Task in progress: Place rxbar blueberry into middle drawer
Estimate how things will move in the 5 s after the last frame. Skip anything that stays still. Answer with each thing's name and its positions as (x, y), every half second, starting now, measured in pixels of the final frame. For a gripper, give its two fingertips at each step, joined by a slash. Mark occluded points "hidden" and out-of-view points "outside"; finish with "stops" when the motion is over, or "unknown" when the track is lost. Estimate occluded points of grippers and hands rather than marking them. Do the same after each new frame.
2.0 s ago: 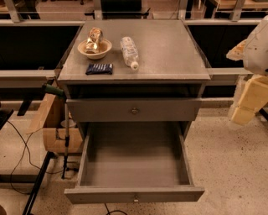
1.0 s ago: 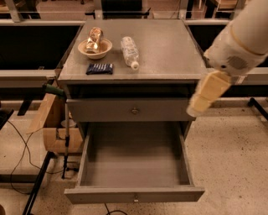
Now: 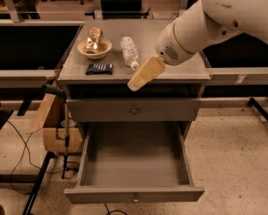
robot gripper with yellow fingers: (132, 87)/(161, 47) (128, 86)/(157, 47) (114, 83)/(141, 45) (98, 79)/(123, 44) (91, 76)/(117, 44) (92, 75)/(117, 44) (93, 74)/(117, 45) (92, 77)/(116, 49) (90, 81)/(112, 52) (89, 83)/(112, 55) (90, 82)/(109, 58)

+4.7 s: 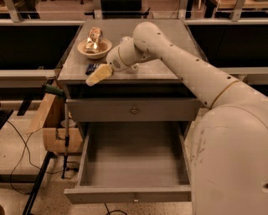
dark blue snack bar: (100, 69) (98, 69) (96, 69) (93, 70) (90, 71) (89, 72) (93, 72) (101, 73) (117, 88) (132, 109) (132, 122)
robot gripper with yellow fingers: (89, 83)/(111, 55) (90, 81)/(108, 59) (92, 79)/(104, 63) (93, 78)/(100, 66) (92, 77)/(98, 67) (92, 77)/(97, 68) (97, 77)/(102, 67) (106, 78)/(111, 66) (124, 93)/(126, 81) (139, 113)/(140, 101) (138, 126)/(139, 115)

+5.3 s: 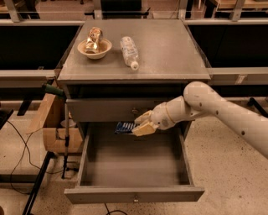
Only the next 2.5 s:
dark blue snack bar: (128, 128) (121, 142) (113, 156) (111, 163) (111, 169) (113, 173)
robot gripper with yellow fingers: (134, 132)/(136, 121) (126, 146)/(128, 136) (118, 160)/(121, 152) (115, 166)/(117, 158) (112, 173)/(119, 158) (110, 179)/(122, 155)

